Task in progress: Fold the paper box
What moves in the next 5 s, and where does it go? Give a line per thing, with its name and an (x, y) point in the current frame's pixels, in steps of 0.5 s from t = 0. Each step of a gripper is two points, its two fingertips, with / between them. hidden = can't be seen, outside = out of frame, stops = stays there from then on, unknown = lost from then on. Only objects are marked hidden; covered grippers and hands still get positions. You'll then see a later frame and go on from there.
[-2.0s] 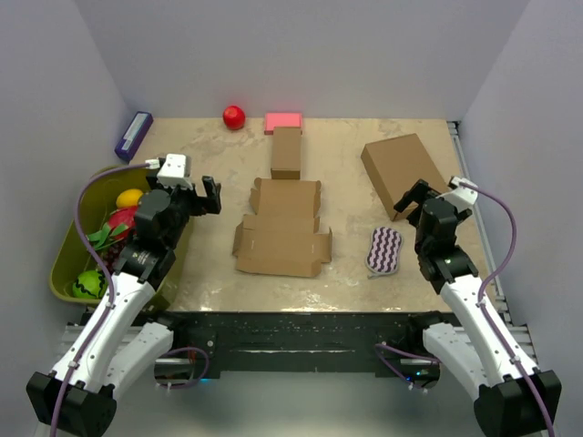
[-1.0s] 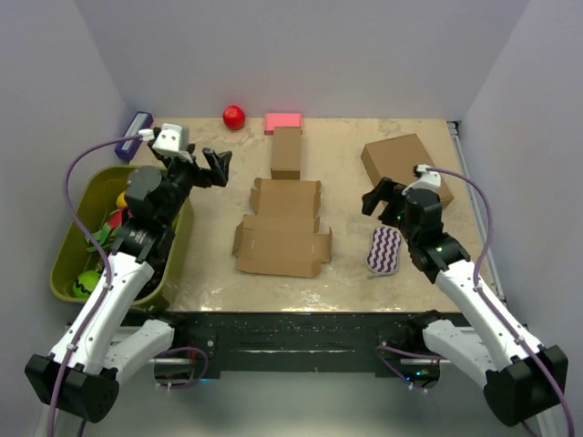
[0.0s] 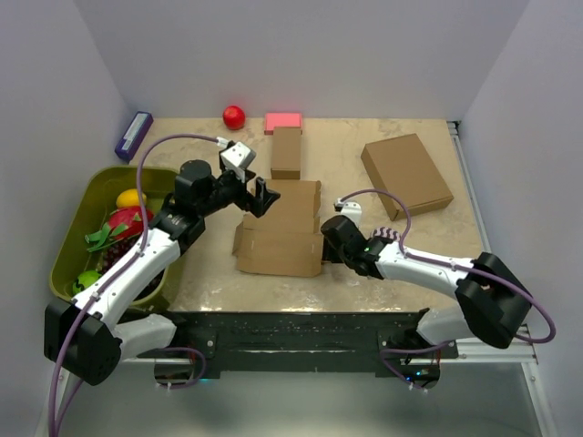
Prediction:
unfolded brown cardboard box: (282, 229) (276, 231) (266, 256) (258, 263) (256, 266) (254, 270) (252, 260) (250, 248) (251, 248) (264, 236) (278, 232)
robot's left gripper: (256, 175)/(279, 194) (272, 185)/(289, 209) (284, 194)/(293, 225) (292, 208)/(295, 237) (300, 226)/(298, 245) (301, 238)/(301, 238) (267, 188)/(267, 188) (267, 187)/(267, 187) (268, 191)/(268, 191) (263, 177)/(272, 197) (250, 165)/(271, 198)
robot's right gripper: (325, 249)/(337, 249) (329, 231)/(329, 231) (318, 232)/(318, 232) (311, 241)/(311, 240) (308, 245)/(308, 244) (307, 243)/(311, 236) (311, 213)/(341, 197) (306, 236)/(329, 218) (300, 237)/(309, 224) (306, 232)/(306, 231) (316, 216)/(316, 216)

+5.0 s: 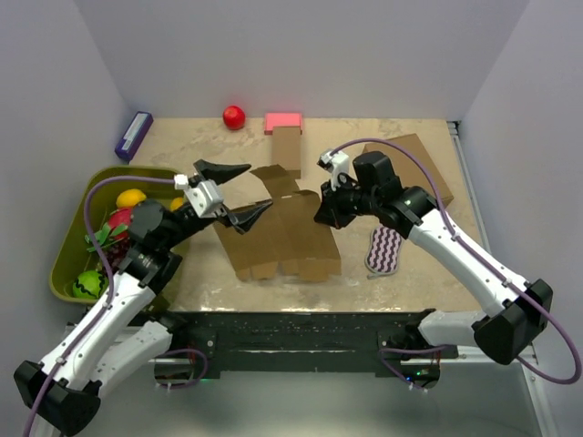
unfolded brown cardboard box: (279, 231) (279, 245) (280, 247) (288, 253) (298, 260) (302, 278) (300, 288) (288, 290) (285, 293) (293, 297) (295, 287)
robot's left gripper: (252, 166)/(272, 199) (296, 179)/(308, 212) (310, 203)/(312, 210) (305, 199)/(305, 199) (281, 196)/(281, 196) (283, 226)/(283, 226) (287, 234)/(287, 234) (285, 231)/(285, 231) (289, 229)/(289, 229) (294, 240)/(294, 240) (276, 226)/(295, 240)
robot's right gripper: (316, 218)/(317, 217) (318, 224)/(318, 224) (318, 226)/(319, 225) (312, 231)/(331, 218) (315, 200)/(342, 199) (312, 213)/(337, 209) (305, 235)/(324, 220) (312, 242)/(315, 239) (311, 246)/(311, 246) (316, 249)/(316, 249) (319, 243)/(319, 243)

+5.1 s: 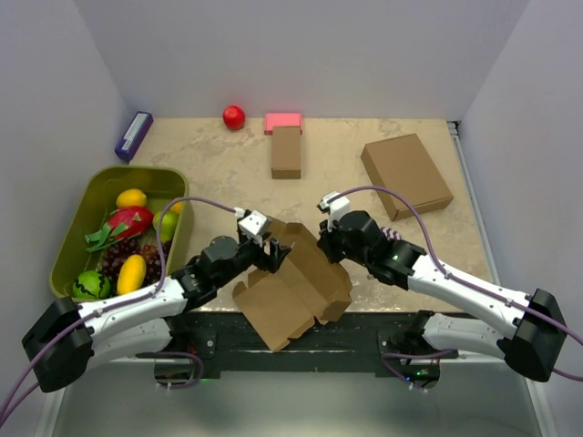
unfolded brown cardboard box: (294, 283) (293, 283) (291, 286) (295, 290) (301, 293) (298, 291) (294, 293) (294, 299) (294, 299) (292, 282) (290, 256)
robot's left gripper: (270, 233)/(290, 247) (265, 257)/(280, 267) (274, 255)/(280, 260) (284, 264)/(287, 266) (293, 275)/(296, 277) (292, 275)/(301, 281) (266, 246)/(289, 259) (271, 223)/(290, 239) (281, 233)/(292, 245) (286, 232)/(286, 232) (277, 200)/(277, 200)
robot's right gripper: (319, 243)/(319, 243) (317, 244)/(317, 244) (315, 245)/(315, 245) (314, 245)/(315, 245) (315, 245)/(315, 245) (316, 246)/(316, 246) (315, 247)/(315, 247) (313, 251)/(313, 251) (312, 251)/(312, 251) (310, 248)/(322, 238) (302, 214)/(327, 219)

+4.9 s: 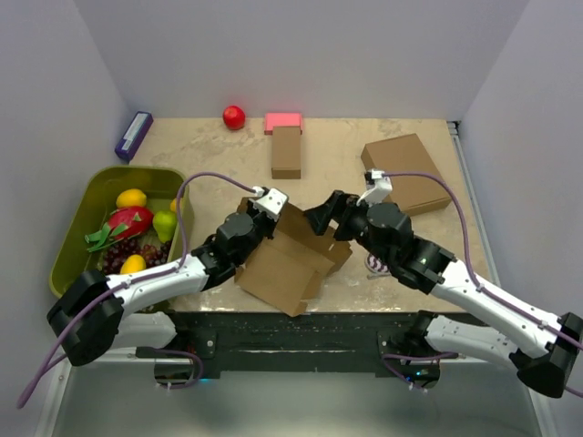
unfolded brown cardboard box: (290, 256) (295, 261) (299, 263) (302, 265) (307, 266) (308, 266) (310, 265) (311, 265) (313, 264) stops
robot's left gripper: (278, 203)/(278, 203) (268, 215)/(268, 215) (263, 223)/(263, 223) (269, 225)/(269, 225) (266, 225)/(274, 231) (283, 243)/(292, 252) (281, 275)/(288, 280) (278, 282)/(283, 285) (273, 269)/(287, 276) (261, 232)/(273, 235) (270, 235)/(274, 236)
robot's right gripper: (304, 212)/(331, 214) (296, 213)/(311, 231) (309, 209)/(315, 230) (314, 216)/(317, 230) (314, 224)/(315, 229) (315, 225)/(315, 228) (317, 224)/(317, 226) (319, 226)/(320, 228) stops

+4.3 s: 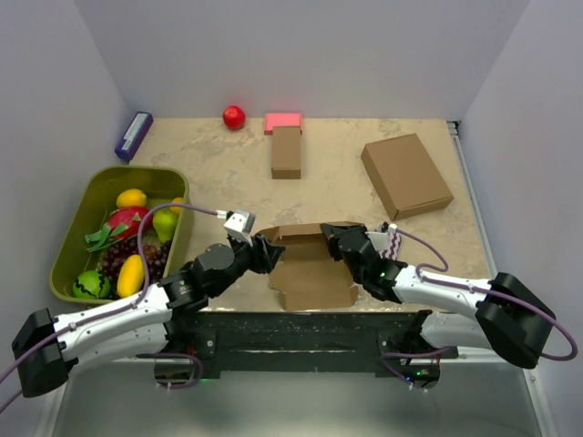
unfolded brown cardboard box: (313, 263) (315, 263) (317, 262) (319, 263) (321, 265) (323, 267) stops
robot's left gripper: (270, 240)/(283, 245) (268, 232)/(273, 233) (278, 236)/(281, 237) (276, 235)/(281, 237) (253, 225)/(261, 226) (254, 237)/(262, 239) (269, 246)/(275, 249) (282, 253)/(287, 258) (281, 254)/(288, 259) (287, 254)/(294, 259) (287, 253)/(296, 258)
robot's right gripper: (322, 225)/(323, 227) (322, 226)/(323, 228) (322, 226)/(323, 228) (324, 225)/(324, 226) (327, 231)/(327, 231) (329, 230)/(329, 230) (329, 230)/(329, 230) (328, 230)/(328, 230) (330, 232)/(331, 232) stops

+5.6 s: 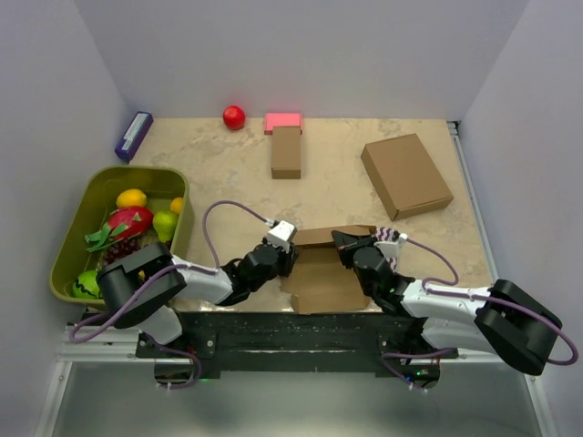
unfolded brown cardboard box: (328, 268) (323, 267) (309, 263) (291, 260) (290, 263) (288, 257) (282, 255) (281, 255) (290, 234) (289, 217) (266, 247)
purple zigzag sponge: (384, 250) (384, 250) hidden (358, 254) hidden (358, 256) stops
robot's left gripper: (290, 248)/(298, 252) (290, 243)/(292, 244) (279, 237)/(281, 238) (265, 233)/(266, 234) (265, 236)/(266, 237) (262, 229)/(264, 230) (254, 226)/(255, 227) (253, 224)/(254, 224) (244, 232)/(268, 239) (243, 198)/(271, 206) (246, 191)/(270, 197)
robot's right gripper: (333, 233)/(333, 233) (333, 233)/(333, 233) (335, 222)/(349, 237) (333, 236)/(360, 241) (332, 254)/(355, 255) (346, 245)/(347, 245) (338, 247)/(339, 247) (337, 247)/(337, 247) (340, 248)/(340, 248) (336, 244)/(337, 243) (322, 252)/(323, 252)

